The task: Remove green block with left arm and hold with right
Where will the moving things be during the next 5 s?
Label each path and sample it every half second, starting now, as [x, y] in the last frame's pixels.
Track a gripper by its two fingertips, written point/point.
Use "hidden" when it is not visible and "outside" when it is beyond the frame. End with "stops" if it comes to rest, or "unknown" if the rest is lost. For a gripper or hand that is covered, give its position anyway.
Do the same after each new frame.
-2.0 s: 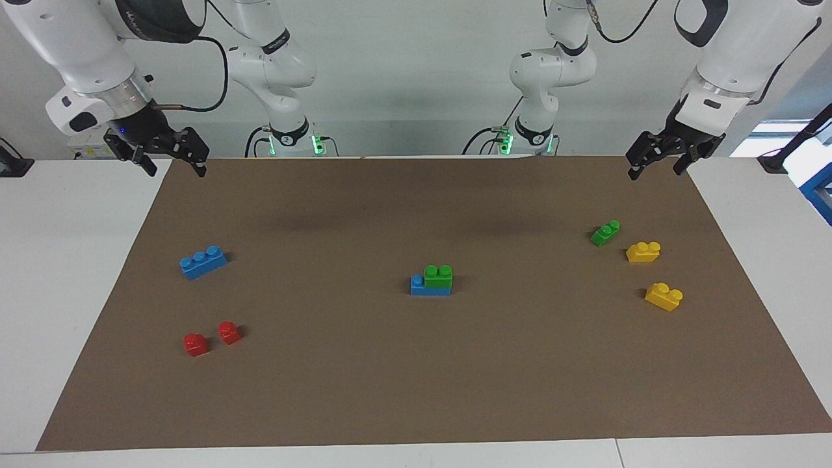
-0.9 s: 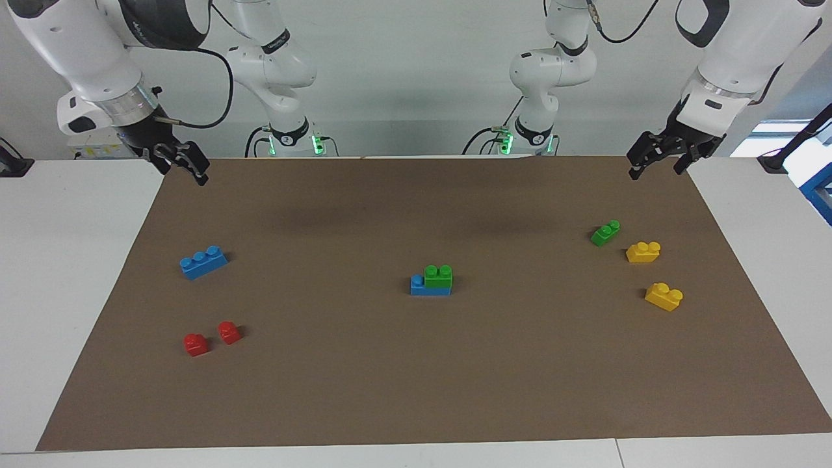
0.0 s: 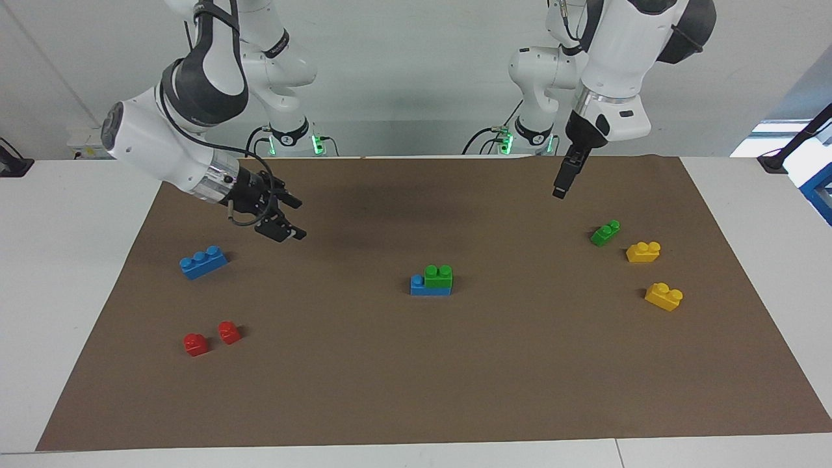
robot's left gripper: [562, 195]/[576, 168] [524, 210]/[521, 181] [482, 240]/[480, 209] [461, 259]/[458, 227] [456, 278]/[451, 246] [456, 286]/[449, 254] [451, 287]/[443, 256] [444, 286]/[437, 255] [444, 287]/[437, 257] [443, 285]/[438, 264] [443, 284]/[441, 272]
robot's right gripper: [296, 206]/[300, 234] [343, 227]/[344, 258] [363, 245]/[361, 277] [387, 251]/[387, 281] [402, 257]/[403, 286] [406, 264]/[406, 293] [415, 267]/[415, 296] [420, 274]/[421, 301] [425, 283]/[426, 294] stops

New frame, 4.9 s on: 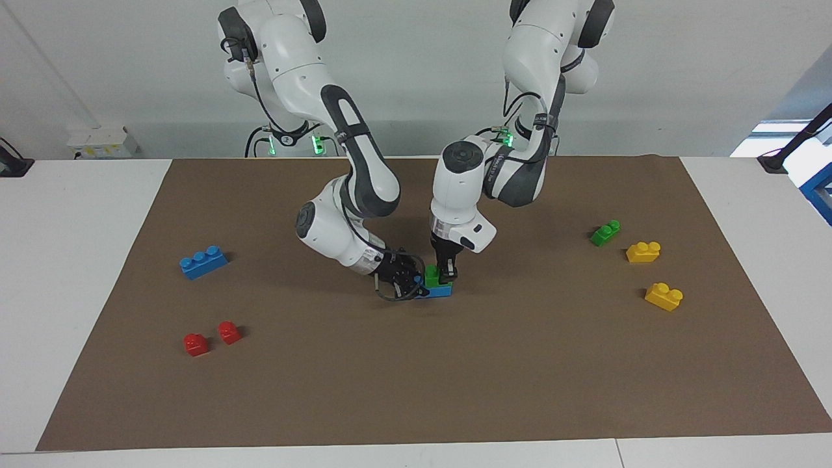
green block: [438, 276] [455, 259] [519, 249] [579, 254] [600, 256] [604, 275] [608, 286] stops
long blue block: [430, 287] [430, 287] [421, 290] [355, 292] [293, 288] [261, 286] [246, 288] stops
robot's left gripper: [443, 284]/[441, 273] [461, 267]/[457, 255] [524, 257]/[523, 245] [584, 262]/[589, 251] [606, 267]/[613, 259] [607, 287]/[614, 279] [613, 295]/[619, 287] [613, 299]/[621, 288] [614, 300]/[632, 279] [633, 281]/[652, 260] [631, 245]/[660, 228]
robot's right gripper: [425, 283]/[426, 294] [424, 284]/[426, 295] [416, 286]/[417, 297] [350, 289]/[352, 301] [272, 283]/[275, 294] [241, 281]/[244, 291] [239, 286]/[242, 295] [239, 290]/[243, 298] [229, 284]/[240, 307] [223, 278]/[235, 301] [210, 261]/[223, 285]

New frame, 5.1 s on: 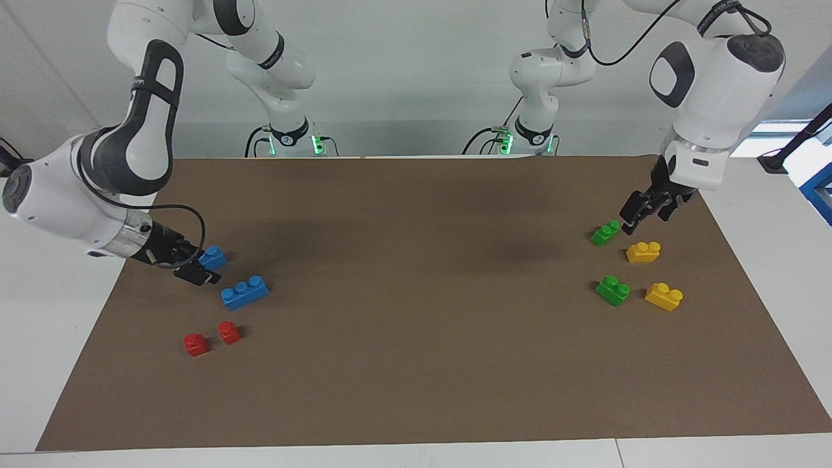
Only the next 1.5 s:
robot's left gripper: [631, 231]/[663, 218] [631, 191]/[672, 185] [623, 181]/[664, 176] [623, 180]/[665, 177]
robot's right gripper: [203, 257]/[218, 280] [186, 241]/[214, 255] [192, 204]/[233, 210] [187, 181]/[231, 183]

